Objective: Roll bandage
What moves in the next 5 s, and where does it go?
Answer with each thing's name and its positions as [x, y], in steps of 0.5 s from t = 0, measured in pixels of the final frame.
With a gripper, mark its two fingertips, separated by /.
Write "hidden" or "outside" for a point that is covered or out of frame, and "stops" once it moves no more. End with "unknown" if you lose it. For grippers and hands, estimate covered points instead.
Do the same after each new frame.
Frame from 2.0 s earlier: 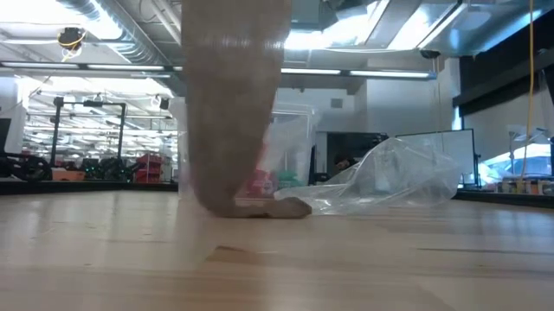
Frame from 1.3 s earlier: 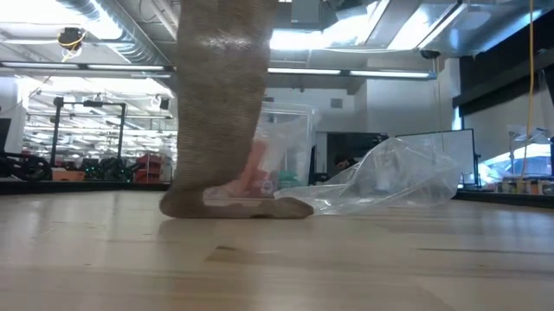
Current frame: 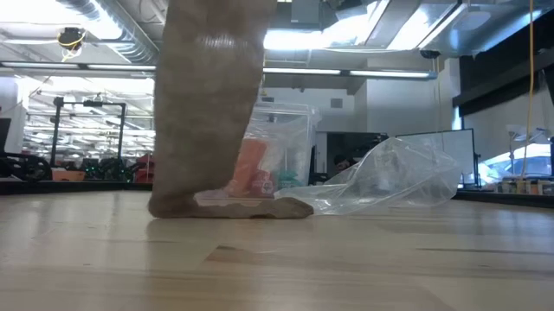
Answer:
tan elastic bandage: [209, 102] [241, 102] [249, 96] [257, 92] [239, 99] [218, 106] [221, 105] [224, 103] [226, 102] [245, 94] [267, 96]
robot's right gripper: outside outside outside outside outside outside/[327, 19] outside outside outside outside outside

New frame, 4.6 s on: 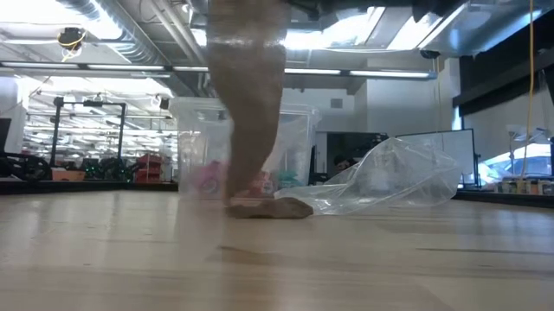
tan elastic bandage: [250, 92] [272, 97] [258, 74] [244, 51] [228, 31] [238, 22] [237, 22] [225, 22] [242, 20] [237, 23] [271, 17]
robot's right gripper: outside outside outside outside outside outside outside outside outside outside/[271, 1] outside

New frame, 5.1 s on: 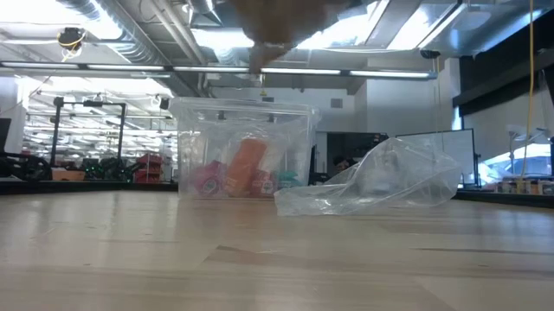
tan elastic bandage: [280, 16] [270, 71] [189, 73] [183, 97] [211, 99] [223, 94] [238, 89] [232, 101] [228, 104] [240, 97] [256, 89]
robot's right gripper: outside outside outside/[327, 21] [311, 21]/[308, 41] [336, 20]/[322, 45] outside/[306, 11] outside/[288, 4] outside/[303, 6] outside/[280, 22] outside [255, 31]/[255, 31]

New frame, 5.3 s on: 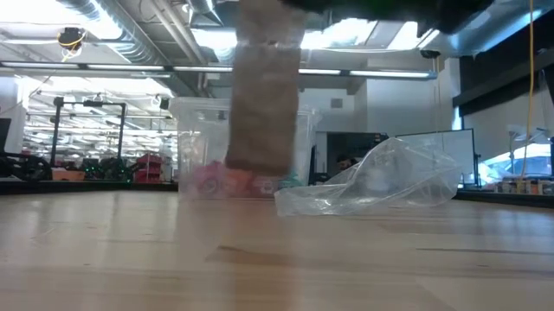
tan elastic bandage: [266, 85] [272, 76] [277, 67] [283, 59] [271, 71] [259, 83] [279, 75] [253, 88] [224, 101] [223, 97] [234, 94]
robot's left gripper: outside [209, 10]/[209, 10] outside outside outside outside outside outside outside outside outside
robot's right gripper: outside outside outside outside outside [344, 3]/[329, 19] [292, 26]/[288, 42] outside/[288, 14] outside/[315, 20] [307, 18]/[297, 46] [293, 9]/[280, 46]

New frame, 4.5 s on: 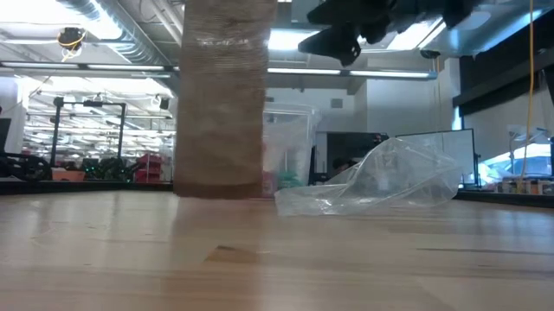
tan elastic bandage: [223, 97] [235, 94] [237, 87] [232, 90] [234, 91] [214, 95] [212, 95] [223, 93] stops
robot's right gripper: [307, 16]/[297, 45] [293, 3]/[279, 41] [267, 13]/[260, 43] [255, 55]/[255, 56] [256, 57]/[255, 59] [276, 25]/[271, 41] [343, 8]/[332, 27] outside/[328, 22] [332, 6]/[324, 28] [313, 27]/[307, 50] outside/[281, 26]

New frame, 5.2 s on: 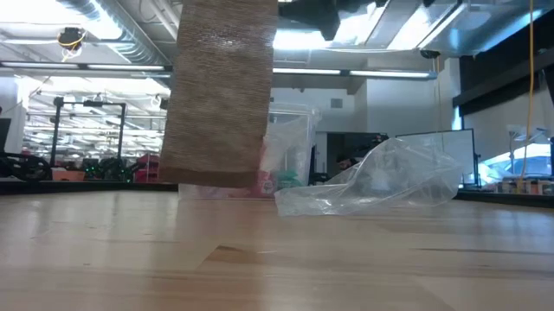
tan elastic bandage: [221, 93] [223, 93] [226, 92] [233, 84] [247, 66] [261, 47] [270, 30] [266, 20] [263, 11] [290, 9] [264, 9]
robot's right gripper: outside/[277, 10] [304, 12]/[292, 47] [290, 1]/[278, 35] [250, 18]/[246, 35] [250, 58]/[251, 58] [258, 18]/[258, 18] outside outside outside outside outside

